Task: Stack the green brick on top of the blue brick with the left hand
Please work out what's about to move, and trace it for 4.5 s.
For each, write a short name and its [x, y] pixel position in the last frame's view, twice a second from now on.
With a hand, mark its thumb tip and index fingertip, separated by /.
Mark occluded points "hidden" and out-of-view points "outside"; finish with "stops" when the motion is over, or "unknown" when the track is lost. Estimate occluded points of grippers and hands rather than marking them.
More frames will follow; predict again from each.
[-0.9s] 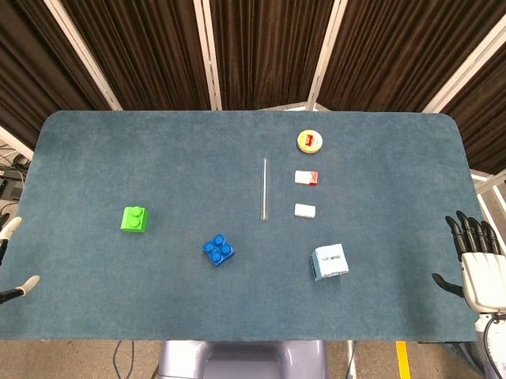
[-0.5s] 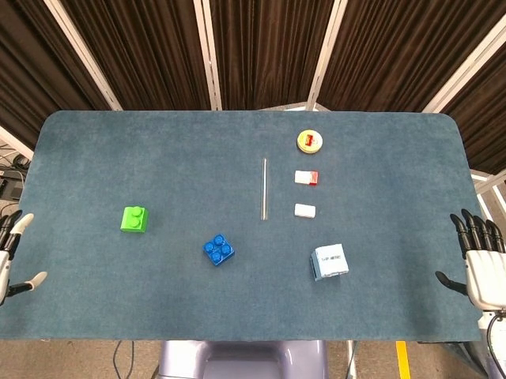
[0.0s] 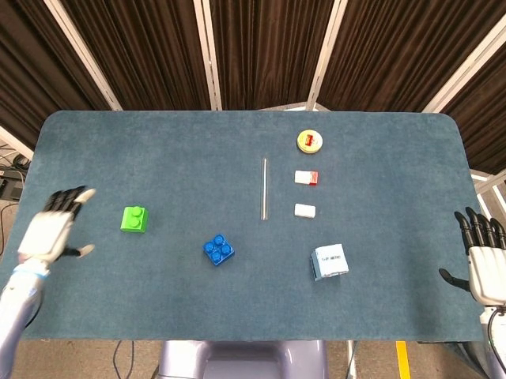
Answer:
green brick: [134, 220] [134, 220] [137, 219] [152, 217] [180, 224] [210, 243] [217, 248] stops
left robot hand: [92, 246]/[94, 190] [124, 231]/[132, 184] [133, 233]/[142, 195] [151, 232]/[159, 198] [177, 239]/[193, 209] [201, 257]/[230, 233] [207, 263]/[237, 237] [212, 262]/[240, 237] [212, 262]/[250, 230] [197, 245]/[234, 205]
right robot hand: [440, 270]/[456, 212] [443, 268]/[459, 211] [444, 268]/[460, 212] [445, 268]/[461, 212] [447, 268]/[464, 212] [459, 268]/[481, 212] [466, 268]/[490, 212] stops

